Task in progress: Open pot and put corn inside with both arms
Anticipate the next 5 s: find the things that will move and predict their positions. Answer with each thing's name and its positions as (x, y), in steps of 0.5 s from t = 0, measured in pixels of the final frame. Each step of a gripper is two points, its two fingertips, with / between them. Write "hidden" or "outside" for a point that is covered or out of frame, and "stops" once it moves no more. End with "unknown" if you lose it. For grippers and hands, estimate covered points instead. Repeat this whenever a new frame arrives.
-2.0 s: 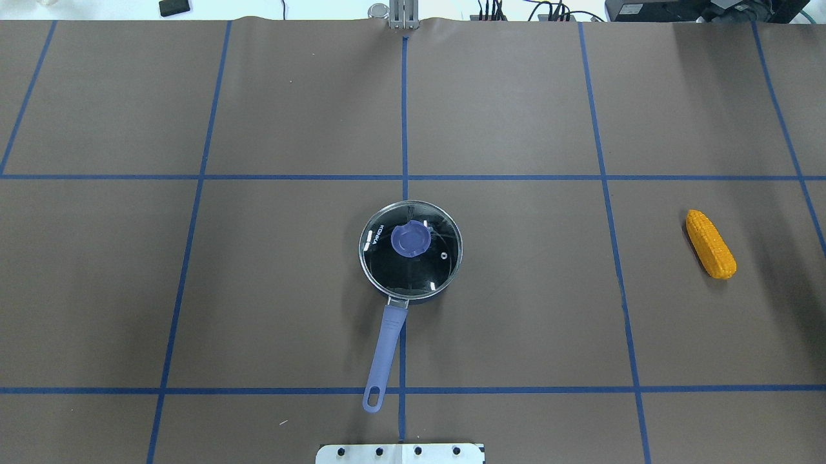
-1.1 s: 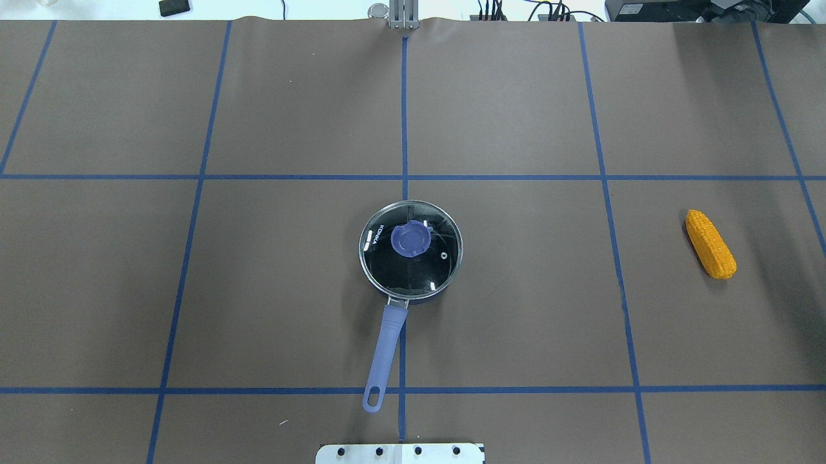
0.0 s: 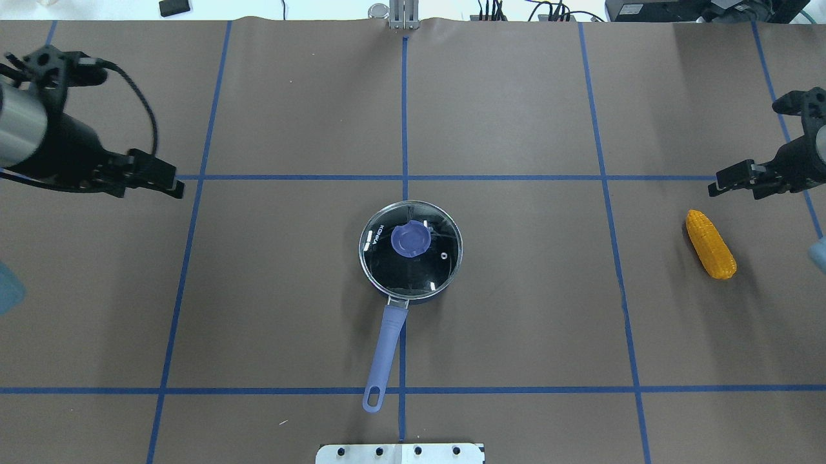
yellow corn cob: (710, 244) (710, 244) (710, 244) (710, 244) (710, 243) (710, 242) (702, 230) (711, 192) (713, 183) stops
robot's left gripper: (125, 189)/(179, 191) (221, 236)/(283, 235) (298, 268)/(360, 266) (341, 268)/(402, 265) (358, 263)/(418, 259) (369, 259)/(427, 255) (382, 254)/(438, 250) (386, 248)/(441, 244) (391, 241)/(445, 237) (389, 238)/(441, 234) (394, 237)/(435, 234)
robot's right gripper: (710, 191)/(752, 193) (706, 222)/(748, 221) (692, 233)/(735, 231) (690, 235)/(733, 232) (689, 242)/(728, 239) (690, 242)/(708, 240) (681, 228)/(698, 226) (688, 191)/(705, 191) (688, 180)/(706, 181) stops

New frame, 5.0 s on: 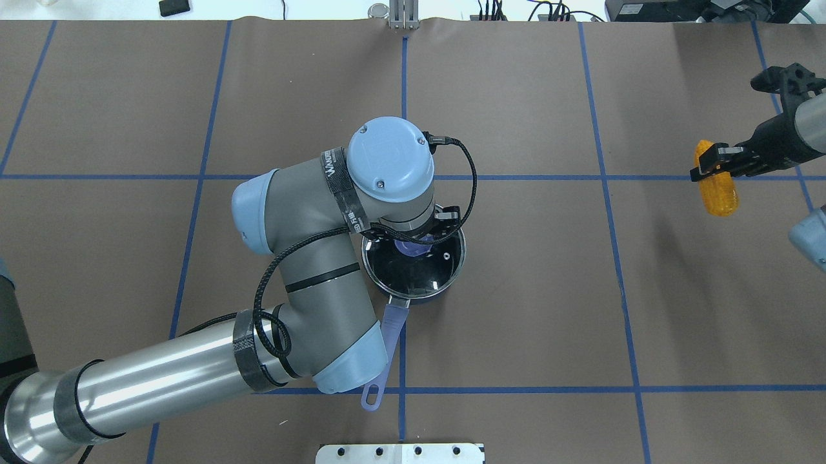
glass lid with blue knob: (413, 247) (414, 245) (396, 225) (300, 193) (212, 172) (140, 167) (95, 182) (65, 196) (51, 211) (38, 226) (38, 230)
yellow corn cob: (716, 178) (716, 178) (710, 170) (679, 159) (596, 178) (528, 215) (471, 248) (438, 260) (431, 249) (424, 237) (421, 235)
robot's left gripper: (394, 237)/(435, 234) (397, 234)/(435, 231) (384, 213)/(422, 210) (280, 175)/(319, 178) (189, 153)/(226, 161) (120, 146)/(152, 157) (70, 157)/(98, 168) (39, 183)/(65, 194) (13, 206)/(41, 216) (9, 213)/(38, 222) (15, 214)/(43, 223)
robot's right gripper: (691, 177)/(709, 178) (692, 176)/(709, 177) (688, 171)/(705, 172) (654, 155)/(673, 159) (575, 172)/(594, 178) (513, 206)/(534, 213) (453, 245)/(475, 252) (417, 252)/(440, 258) (414, 241)/(436, 247) (413, 227)/(435, 233) (414, 224)/(434, 230)

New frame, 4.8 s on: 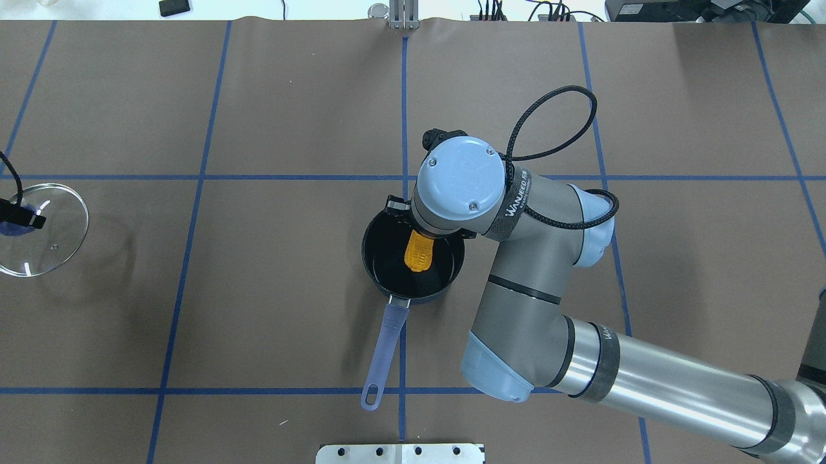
glass lid with blue knob: (36, 229) (39, 231) (39, 232) (40, 233) (48, 237) (54, 238) (58, 237) stops
yellow corn cob: (422, 233) (420, 238) (415, 252) stops
robot's left gripper: (12, 214)/(41, 223) (15, 215)/(44, 224) (15, 215)/(44, 225) (16, 216)/(45, 225) (25, 220)/(53, 230) (35, 220)/(61, 229) (30, 214)/(66, 228) (5, 197)/(41, 212) outside outside outside
robot's right gripper: (413, 224)/(434, 230) (413, 229)/(433, 234) (405, 244)/(425, 249) (402, 241)/(429, 247) (394, 214)/(445, 225) (398, 197)/(449, 209) (412, 183)/(464, 193) (518, 141)/(569, 142) (673, 116)/(720, 109) (779, 92)/outside outside

